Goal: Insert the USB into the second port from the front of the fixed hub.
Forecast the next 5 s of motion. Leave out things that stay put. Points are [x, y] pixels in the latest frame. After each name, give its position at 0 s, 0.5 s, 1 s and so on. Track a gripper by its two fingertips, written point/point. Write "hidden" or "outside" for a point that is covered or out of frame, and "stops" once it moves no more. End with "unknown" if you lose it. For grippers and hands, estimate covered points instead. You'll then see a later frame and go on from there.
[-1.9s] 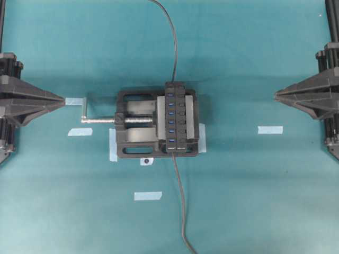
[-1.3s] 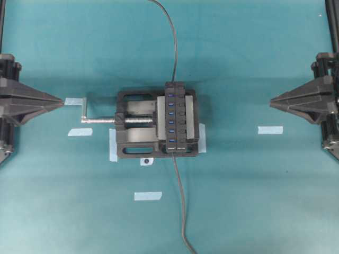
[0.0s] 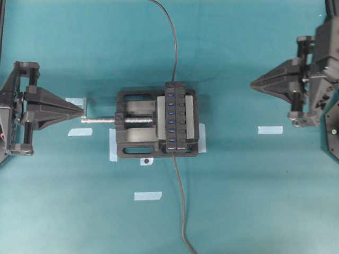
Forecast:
left gripper: [84, 111]/[84, 113] [85, 111]/[85, 114] [85, 115]/[85, 117] [83, 118]/[83, 121] [84, 123]/[84, 125] [87, 125]/[87, 128] stops
right gripper: [251, 83]/[251, 86] [225, 75]/[225, 78] [203, 73]/[203, 75] [189, 72]/[189, 75] [184, 74]/[184, 78] [180, 79]/[180, 88] [178, 78]/[178, 93] [177, 76]/[177, 97] [174, 74]/[174, 98] [168, 76]/[168, 99] [168, 76]/[168, 98]

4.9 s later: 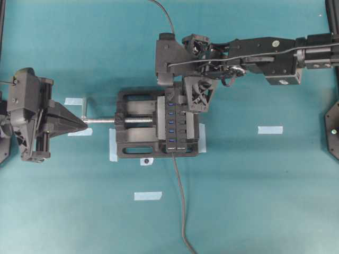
black USB plug with cable: [172, 85] [172, 85] [172, 85] [172, 84] [169, 76] [169, 91] [170, 105] [170, 115] [170, 120] [170, 125] [170, 128]
right gripper: [168, 76]/[168, 99] [168, 80]/[168, 94] [169, 85]/[169, 89] [168, 83]/[168, 87] [166, 77]/[166, 81] [167, 92]/[167, 96] [168, 106]/[168, 111] [168, 116]/[168, 120] [168, 122]/[168, 126] [168, 126]/[168, 130] [168, 128]/[168, 133]

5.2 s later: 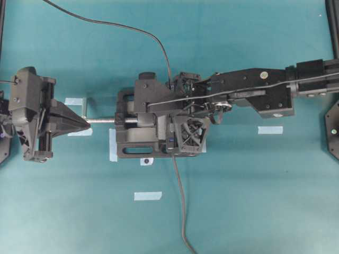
left gripper: [91, 125]/[91, 127] [96, 125]/[96, 128] stops

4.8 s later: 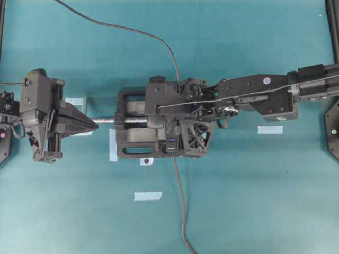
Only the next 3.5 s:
right gripper: [168, 130]/[168, 134] [167, 130]/[167, 134] [167, 130]/[167, 134] [167, 129]/[167, 137] [167, 124]/[167, 140] [171, 122]/[171, 141] [179, 120]/[179, 139] [186, 117]/[186, 137]

